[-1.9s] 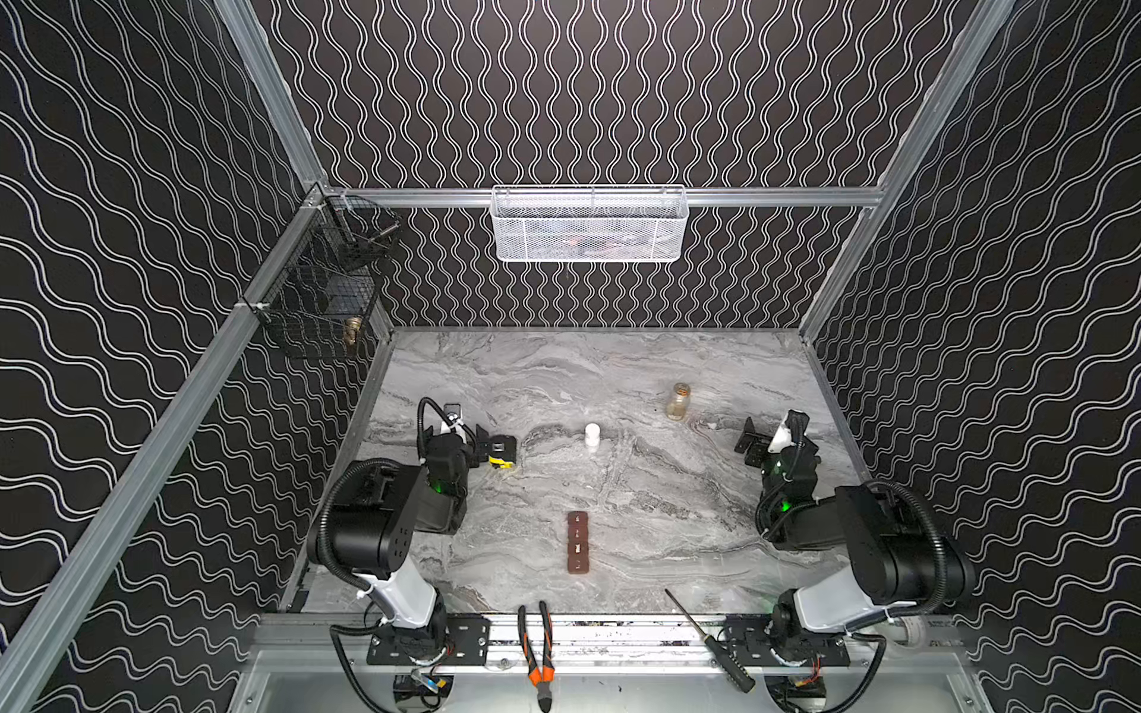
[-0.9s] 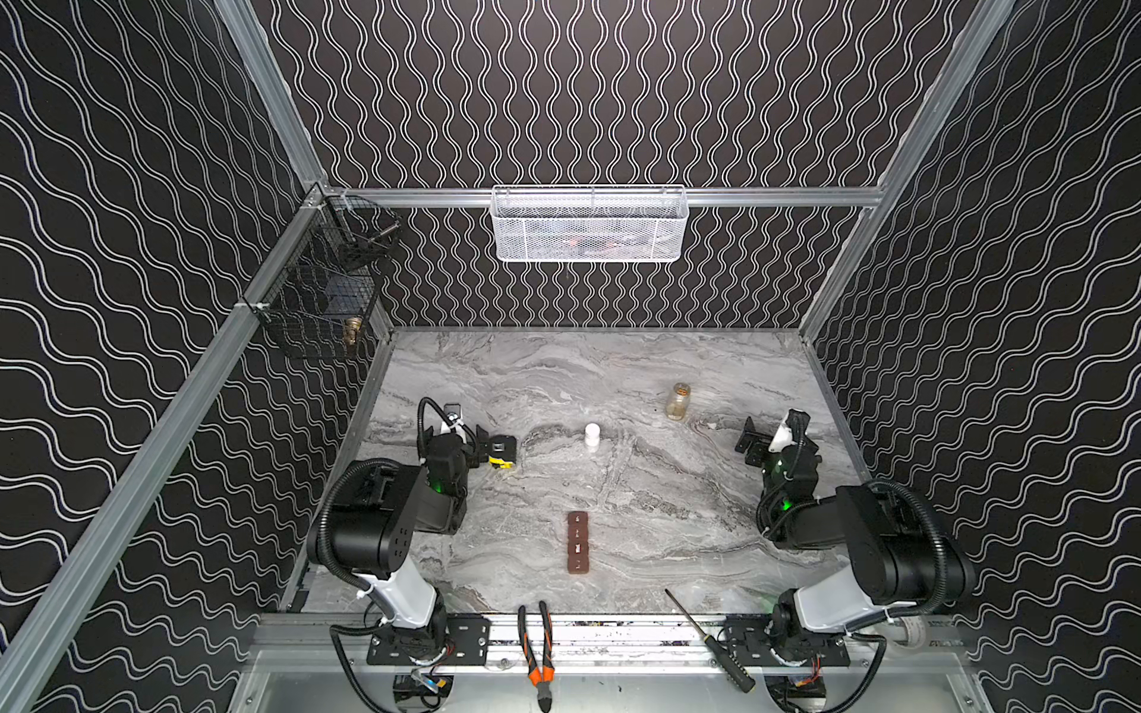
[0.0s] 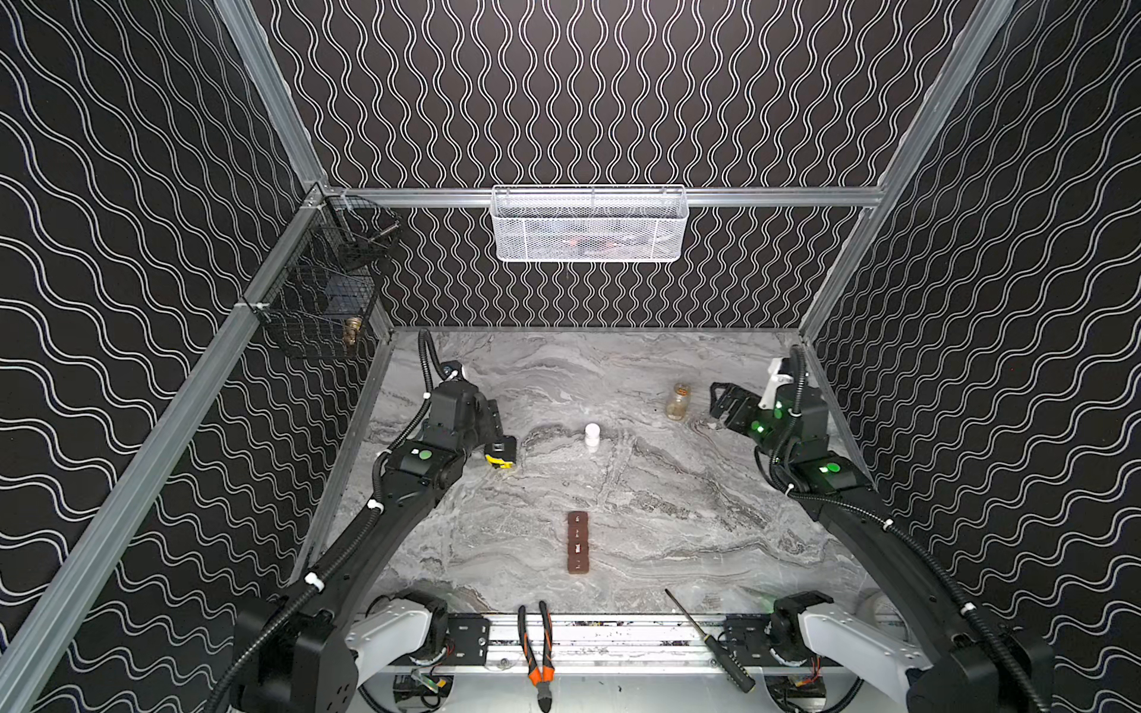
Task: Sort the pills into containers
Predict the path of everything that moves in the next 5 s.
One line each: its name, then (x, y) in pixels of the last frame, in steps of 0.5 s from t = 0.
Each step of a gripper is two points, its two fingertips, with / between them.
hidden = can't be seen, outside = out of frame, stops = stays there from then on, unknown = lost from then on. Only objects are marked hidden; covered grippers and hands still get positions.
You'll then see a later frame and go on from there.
left gripper: (497, 422)/(483, 410) (521, 478)/(510, 460) (512, 504)/(501, 487) (506, 512)/(497, 494) (504, 513)/(495, 495) (503, 512)/(494, 494) (503, 512)/(494, 494) (505, 512)/(496, 494) (529, 511)/(523, 496) (581, 495)/(581, 488) (608, 494)/(607, 485)
right gripper: (711, 414)/(713, 383) (663, 462)/(661, 440) (606, 545)/(606, 522) (569, 570)/(570, 542) (559, 566)/(587, 556) (561, 563)/(589, 557) (564, 560)/(589, 558) (566, 560)/(589, 558) (580, 551)/(603, 549) (612, 527)/(634, 524) (616, 518)/(636, 513)

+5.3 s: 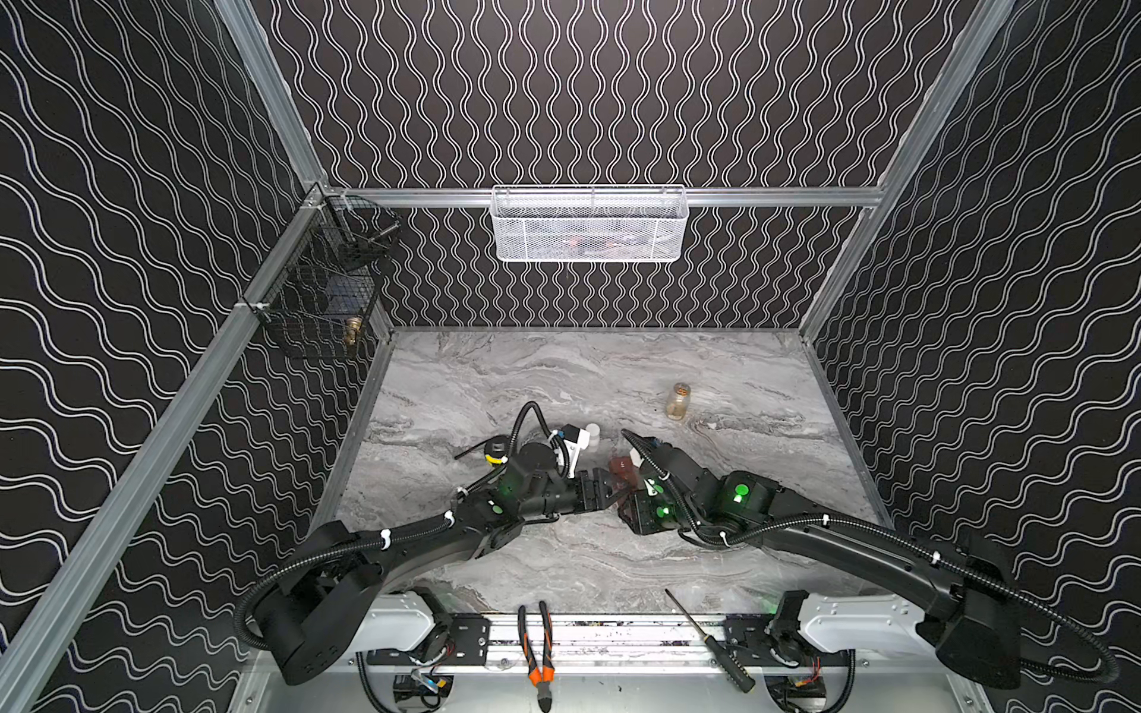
right gripper: (619, 512)/(638, 506) (617, 512)/(636, 506) (616, 512)/(636, 506) (612, 515)/(635, 505) (609, 519)/(632, 504) (603, 523)/(627, 507) (593, 531)/(617, 511) (602, 522)/(621, 504) (635, 496)/(645, 485) (646, 492)/(655, 480) (654, 491)/(661, 478)

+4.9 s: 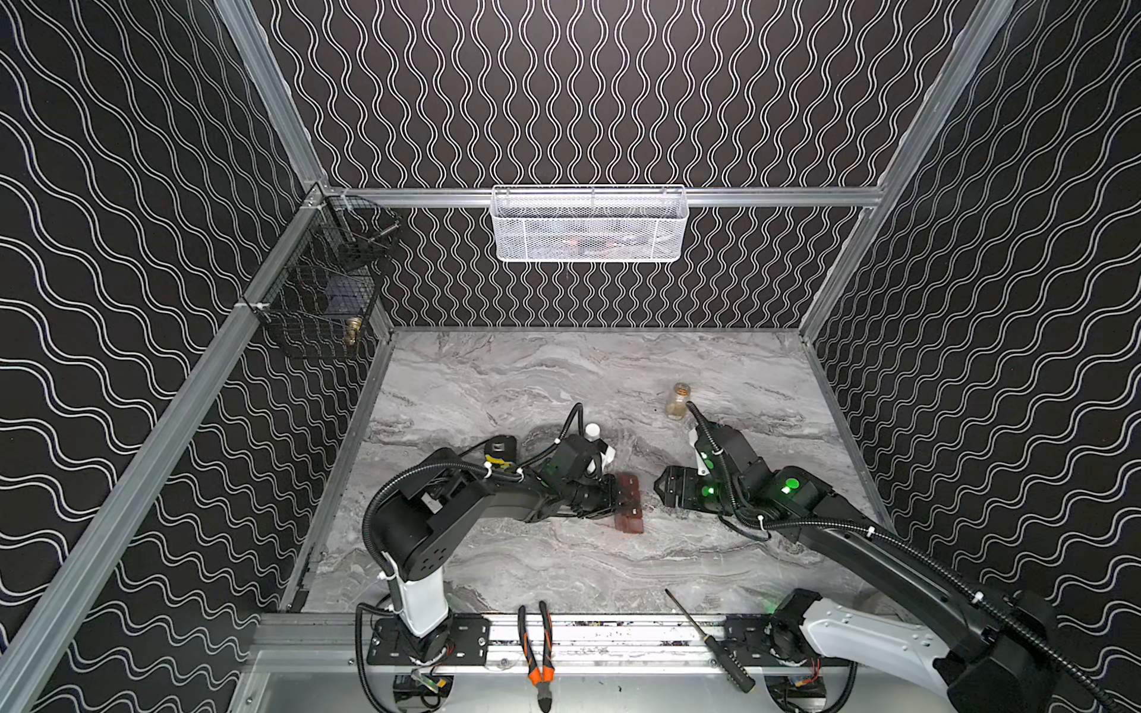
left gripper: (628, 501)/(628, 496) (631, 501)/(631, 495) (640, 499)/(638, 492) (645, 499)/(645, 494) (644, 489)/(644, 483) (636, 475)/(636, 469) (599, 466)/(601, 460) (551, 479)/(551, 466) (528, 484)/(523, 468) stops
right gripper: (654, 490)/(661, 478) (654, 492)/(661, 479) (654, 492)/(661, 479) (654, 492)/(661, 479) (658, 485)/(664, 473) (664, 473)/(669, 462) (671, 456)/(674, 445) (641, 442)/(648, 423) (592, 426)/(608, 414) (576, 426)/(606, 426) (578, 431)/(605, 431)

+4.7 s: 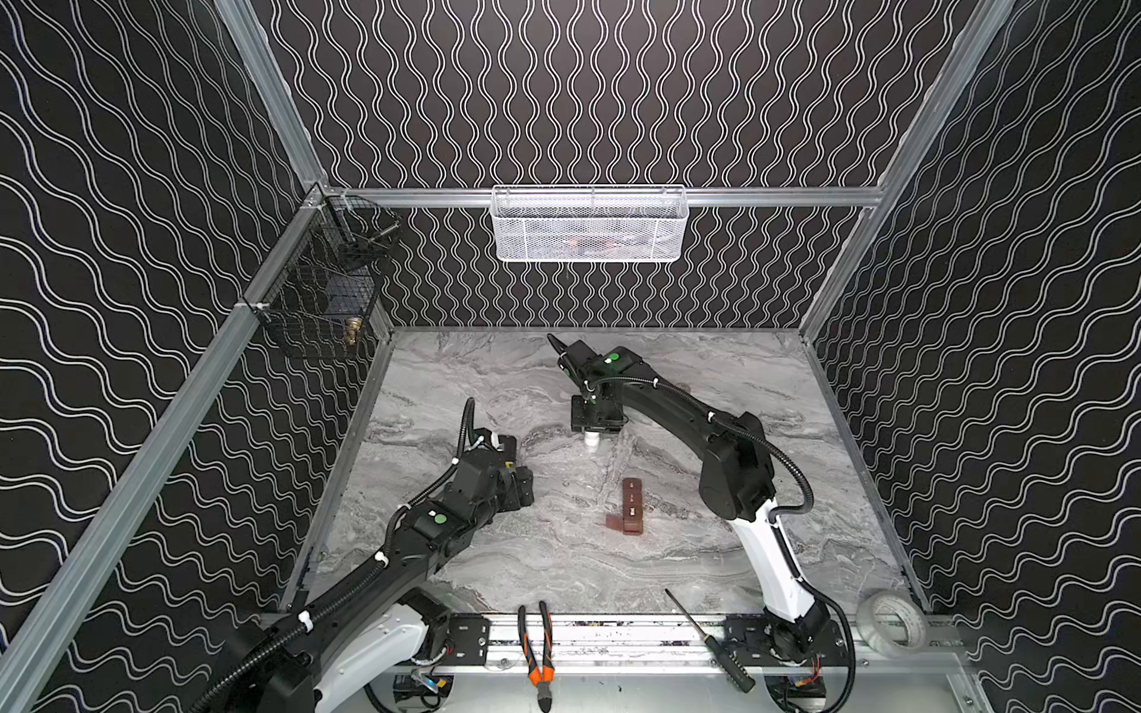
white pill bottle: (592, 435) (592, 435) (594, 437) (626, 449) (658, 462) (654, 476) (651, 479) (648, 481) (647, 481) (647, 481) (637, 471)
left gripper: (531, 488)/(526, 471) (532, 488)/(527, 471) (535, 488)/(530, 471) (578, 494)/(561, 478) (620, 499)/(592, 485) (640, 508)/(615, 471) (654, 504)/(629, 472) (652, 498)/(636, 474) (650, 495)/(638, 474) (649, 494)/(638, 474) (639, 484)/(627, 465)
right gripper: (576, 430)/(606, 430) (580, 432)/(604, 432) (583, 433)/(603, 433) (625, 448)/(629, 443) (667, 463)/(656, 453) (665, 476)/(654, 465) (661, 478)/(651, 469) (659, 479)/(648, 470) (659, 479)/(647, 471) (660, 479)/(647, 471) (657, 469)/(641, 458)

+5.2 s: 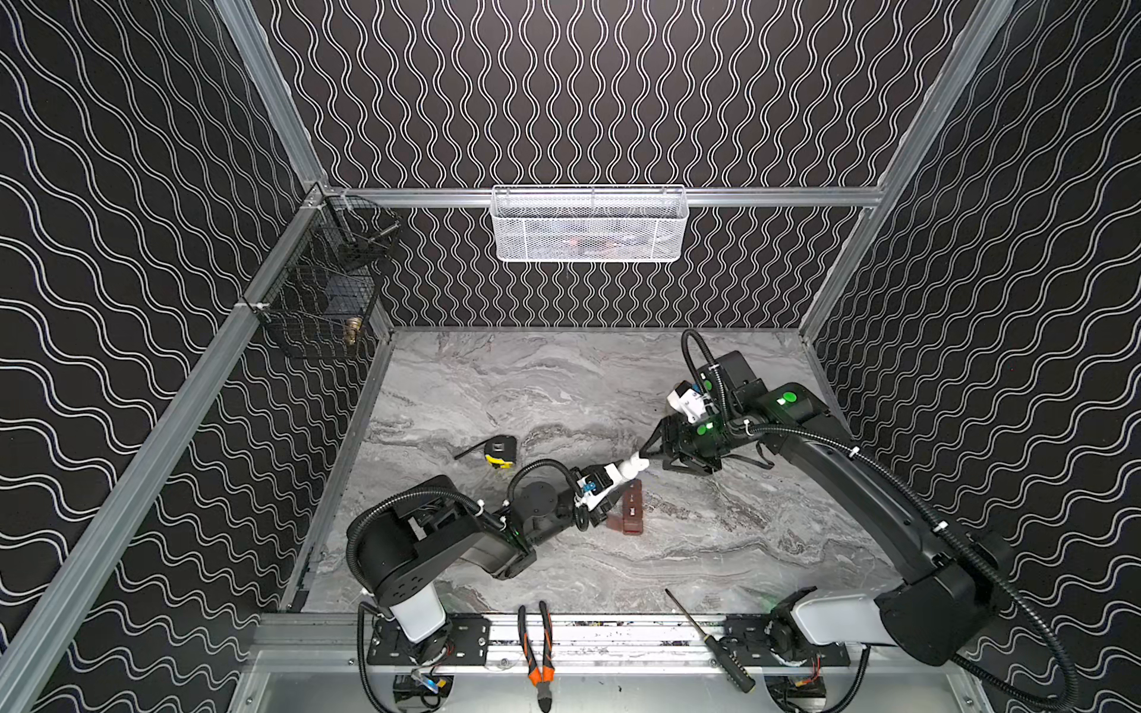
left gripper: (635, 479)/(622, 462) (626, 469)/(611, 451) (628, 469)/(613, 451) (628, 471)/(614, 453) (630, 477)/(617, 459) (633, 494)/(622, 476) (632, 495)/(622, 476) (626, 474)/(613, 456) stops
right gripper: (656, 465)/(638, 453) (642, 453)/(626, 437) (640, 455)/(624, 442) (639, 455)/(626, 446) (640, 461)/(628, 453) (642, 481)/(630, 473) (644, 477)/(624, 466) (644, 452)/(625, 438) (639, 445)/(620, 432) (635, 448)/(621, 439) (635, 454)/(623, 446)

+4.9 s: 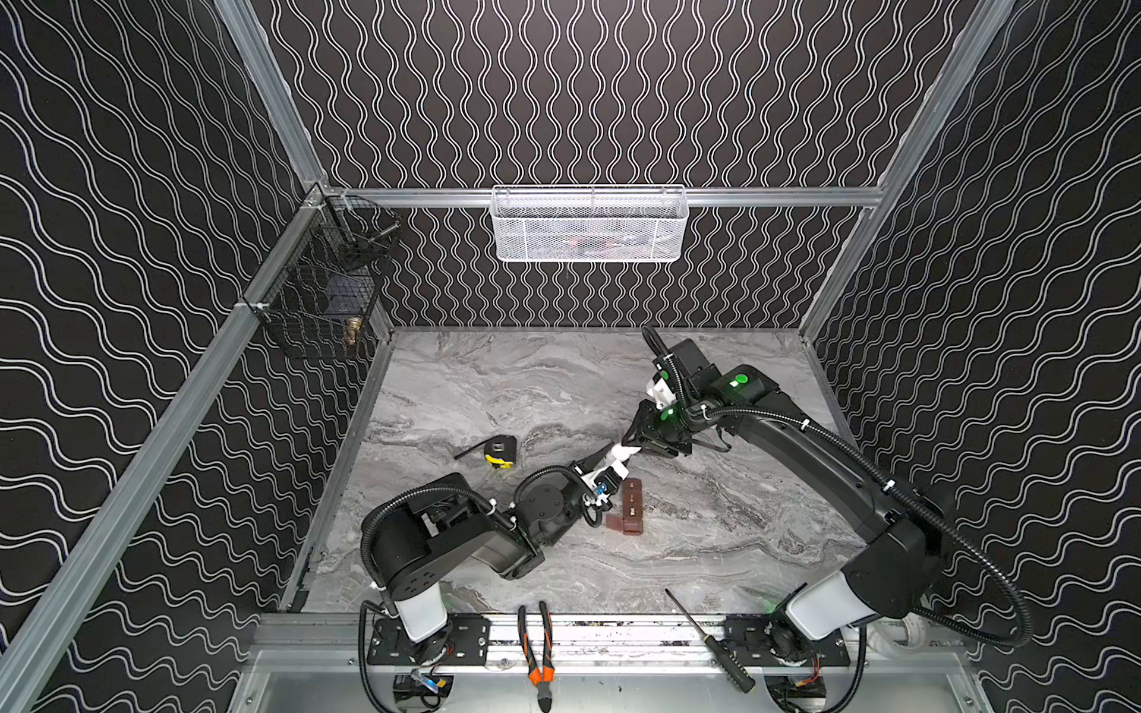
white pill bottle: (622, 451) (622, 469) (624, 479) (624, 483) (624, 484) (622, 486) (625, 467) (624, 449) stops
left gripper: (624, 463)/(610, 444) (624, 481)/(613, 463) (625, 491)/(615, 472) (626, 495)/(615, 475) (626, 497)/(615, 477) (626, 499)/(615, 479) (627, 479)/(615, 461) (624, 463)/(610, 445) stops
right gripper: (635, 449)/(622, 440) (635, 469)/(624, 462) (638, 479)/(627, 472) (638, 483)/(628, 475) (638, 484)/(628, 477) (642, 488)/(623, 478) (653, 443)/(639, 431) (646, 444)/(627, 429) (637, 449)/(622, 435) stops

